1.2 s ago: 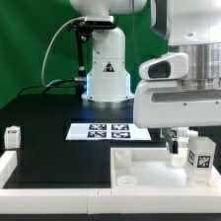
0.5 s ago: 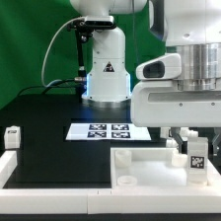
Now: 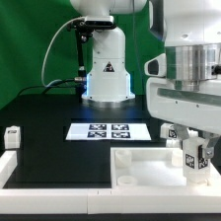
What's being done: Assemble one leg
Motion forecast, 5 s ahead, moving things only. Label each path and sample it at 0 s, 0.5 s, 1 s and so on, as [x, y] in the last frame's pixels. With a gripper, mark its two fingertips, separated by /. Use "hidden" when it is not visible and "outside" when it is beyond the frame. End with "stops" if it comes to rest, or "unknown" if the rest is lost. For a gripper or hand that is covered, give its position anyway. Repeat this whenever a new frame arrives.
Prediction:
white table leg with marker tags: [196, 160] [198, 160] [198, 161] [198, 161] [201, 161] [198, 161] stops
gripper: [189, 151]/[203, 155] [194, 151]/[202, 156] [187, 149]/outside [181, 152]/outside [189, 152]/[214, 153] [193, 151]/[209, 155] [200, 151]/[207, 156] [187, 149]/[213, 158] [180, 151]/[218, 157] [183, 154]/[219, 155] [191, 154]/[209, 156]

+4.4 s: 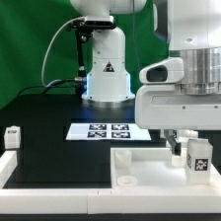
gripper: [181, 154]/outside [191, 154]/[209, 156] [196, 153]/[207, 159] [199, 152]/[207, 160] [187, 150]/[219, 158] [182, 152]/outside [181, 157]/[217, 157] [189, 156]/[207, 158] [192, 154]/[203, 159] [198, 154]/[201, 160] [199, 154]/[200, 160]

